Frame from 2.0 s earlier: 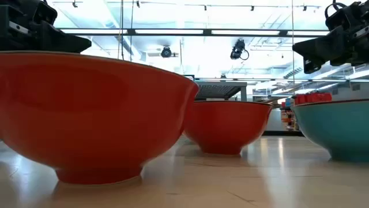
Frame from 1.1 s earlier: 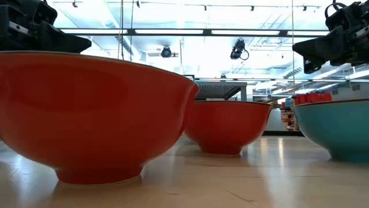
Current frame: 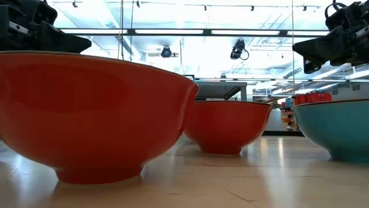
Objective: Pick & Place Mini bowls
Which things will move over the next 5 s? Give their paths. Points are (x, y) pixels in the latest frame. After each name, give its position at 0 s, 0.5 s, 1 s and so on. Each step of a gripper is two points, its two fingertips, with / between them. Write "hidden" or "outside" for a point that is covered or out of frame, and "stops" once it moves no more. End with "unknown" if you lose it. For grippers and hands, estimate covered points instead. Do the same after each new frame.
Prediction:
robot's right gripper: (295, 47)/(293, 48) (295, 47)/(293, 48) (295, 47)/(293, 48) (295, 47)/(293, 48) (295, 47)/(293, 48) (296, 19)/(295, 21) outside outside outside outside outside

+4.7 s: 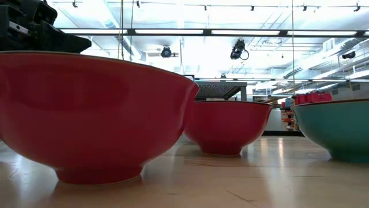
robot's right gripper: outside outside outside outside outside outside (291, 18)/(291, 18) (296, 56)/(296, 56) (285, 9)/(285, 10) (301, 5)/(297, 10) (324, 9)/(314, 18)

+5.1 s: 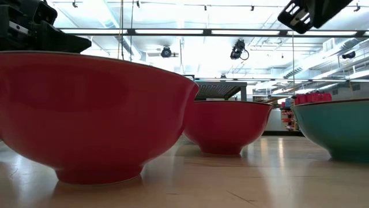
teal bowl: (353, 129) (353, 129) (353, 129) (350, 129) (348, 129) (345, 129) (351, 129) (350, 106) (345, 67) (299, 26) (272, 1)
robot's right gripper: (327, 17)/(317, 25) (354, 78)/(345, 82) (359, 91)/(344, 99) (330, 103)/(321, 109) (330, 116)/(319, 120) (338, 127)/(332, 128) (334, 124)/(332, 125) (333, 119)/(333, 119) (329, 81)/(329, 82) (286, 35)/(286, 35) (254, 2)/(254, 3)

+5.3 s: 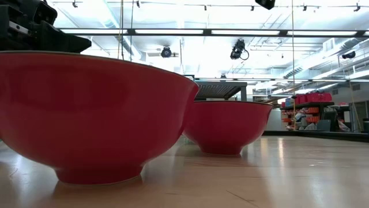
teal bowl: hidden (216, 0) (214, 23) (213, 45) (212, 63) (213, 71) (213, 71) (213, 70) (214, 73) stops
robot's right gripper: outside (219, 2)/(219, 3) (211, 33)/(211, 34) (215, 53)/(215, 54) (224, 66)/(224, 67) (223, 76)/(224, 76) (223, 75)/(223, 75) (223, 75)/(223, 75) (225, 78)/(225, 78) (226, 80)/(226, 80) (225, 79)/(227, 81)

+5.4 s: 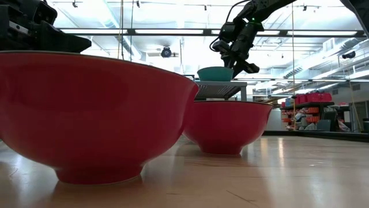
robot's right gripper: (224, 79)/(228, 81) (223, 78)/(230, 82) (228, 71)/(234, 76) (232, 52)/(238, 57) (231, 28)/(235, 35) (232, 1)/(232, 11) outside/(226, 0) (204, 11)/(209, 23) (195, 33)/(204, 43) (166, 5)/(176, 19) (162, 18)/(173, 32)

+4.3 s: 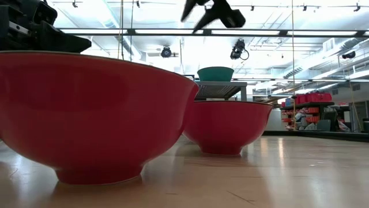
robot's right gripper: (183, 22)/(193, 33) outside/(164, 12) (183, 51)/(197, 62) (209, 88)/(224, 94) (225, 105)/(239, 109) (223, 106)/(237, 110) (221, 104)/(236, 108) (210, 98)/(225, 104) (211, 96)/(227, 102) (215, 98)/(231, 104) (221, 108)/(237, 114)

